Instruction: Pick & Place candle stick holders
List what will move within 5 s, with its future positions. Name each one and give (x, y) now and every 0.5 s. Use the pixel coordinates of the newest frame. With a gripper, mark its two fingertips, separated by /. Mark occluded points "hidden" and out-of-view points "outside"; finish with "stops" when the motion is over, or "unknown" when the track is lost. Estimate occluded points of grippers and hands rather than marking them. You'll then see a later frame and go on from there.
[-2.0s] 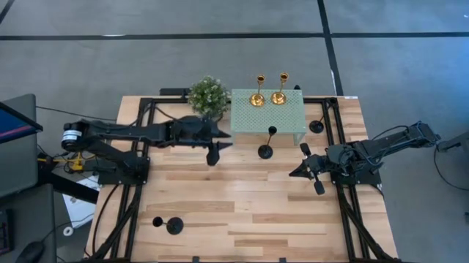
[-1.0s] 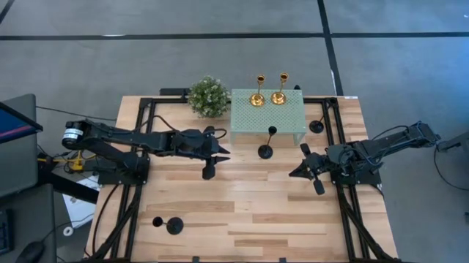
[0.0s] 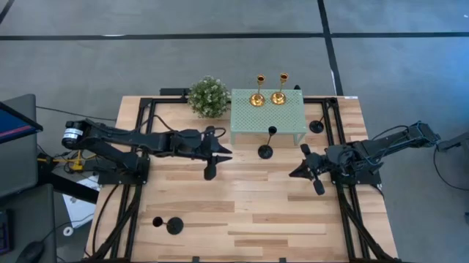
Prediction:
robot's left gripper: (231, 153)/(231, 157) (213, 149)/(213, 154) (209, 153)/(209, 158) stops
robot's right gripper: (289, 175)/(289, 175) (288, 174)/(288, 174) (288, 172)/(288, 172) (288, 175)/(288, 175) (288, 176)/(288, 176) (285, 170)/(285, 167) (281, 168)/(282, 164) (276, 163)/(277, 157) (269, 157)/(272, 148) (276, 158)/(278, 152) (303, 142)/(304, 138)

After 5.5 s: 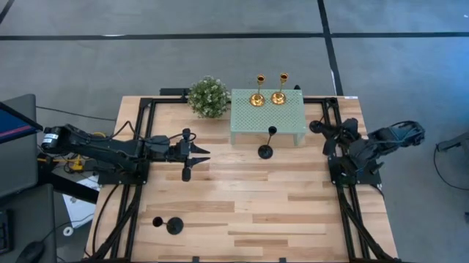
robot's right gripper: (319, 126)/(322, 124) (313, 124)/(316, 122) (325, 105)/(329, 102) (333, 113)/(338, 111) (321, 127)/(325, 125) (317, 124)/(321, 123) (318, 124)/(326, 123) (319, 114)/(331, 114) (323, 113)/(334, 114) (320, 112)/(329, 112) (326, 110)/(328, 110)

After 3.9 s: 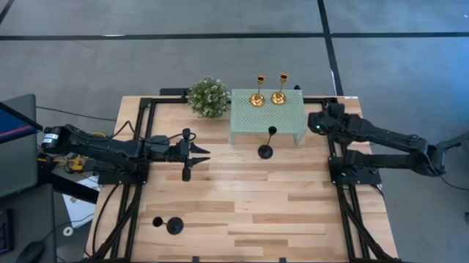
tall black candlestick holder: (322, 118) (322, 117) (322, 116) (320, 113) (316, 107) (311, 103) (307, 98) (303, 94) (301, 93) (299, 91) (297, 91)
robot's right gripper: (323, 112)/(334, 112) (321, 114)/(330, 114) (325, 110)/(328, 110) (326, 110)/(326, 110) (321, 102)/(321, 102) (327, 86)/(327, 86) (316, 89)/(316, 89) (305, 88)/(305, 88) (300, 84)/(300, 84) stops

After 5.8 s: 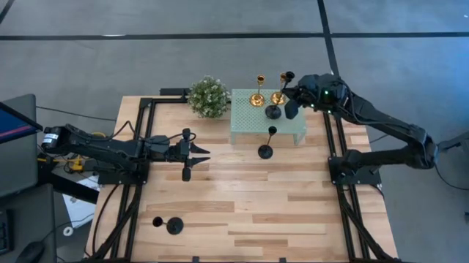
tall black candlestick holder: (279, 98) (272, 99) (287, 97) (298, 93) (299, 87) (299, 84) (298, 85) (298, 86) stops
robot's right gripper: (283, 90)/(283, 90) (273, 92)/(273, 92) (291, 90)/(291, 90) (300, 86)/(300, 86) (299, 78)/(299, 78) (300, 76)/(300, 76) (300, 76)/(300, 76) (299, 79)/(299, 79) (298, 80)/(300, 78) (299, 85)/(306, 81) (312, 109)/(318, 103)

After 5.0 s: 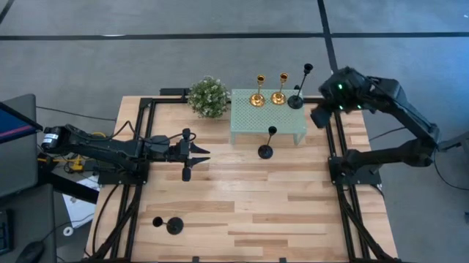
robot's left gripper: (210, 153)/(210, 157) (210, 153)/(210, 157) (211, 151)/(211, 156) (234, 153)/(234, 158) (244, 144)/(245, 149) (253, 139)/(256, 149) (265, 136)/(268, 145) (268, 134)/(270, 143) (271, 135)/(273, 144) (271, 138)/(272, 141) (271, 147)/(271, 147)
robot's right gripper: (312, 109)/(318, 103) (320, 137)/(323, 132) (299, 152)/(300, 148) stops

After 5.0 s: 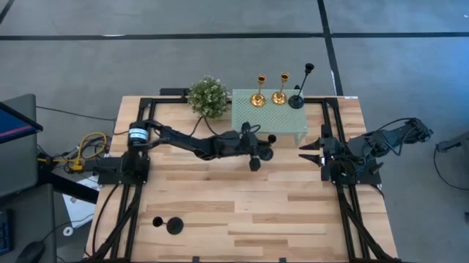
shorter black candlestick holder: (267, 148) (248, 142) (239, 111) (241, 97) (242, 95) stops
robot's left gripper: (271, 147)/(271, 147) (253, 144)/(253, 145) (236, 103)/(236, 103) (241, 89)/(241, 89) (238, 83)/(238, 83) (241, 85)/(241, 85) (242, 85)/(242, 86) (241, 84)/(243, 86) (238, 81)/(242, 86) (231, 91)/(234, 96) (233, 121)/(233, 122)
robot's right gripper: (299, 155)/(299, 149) (299, 155)/(299, 149) (299, 155)/(299, 149) (299, 155)/(299, 149) (299, 155)/(299, 149) (299, 155)/(299, 149) (299, 155)/(299, 149) (299, 155)/(299, 149) (299, 155)/(299, 149) (299, 155)/(299, 149) (300, 143)/(302, 138)

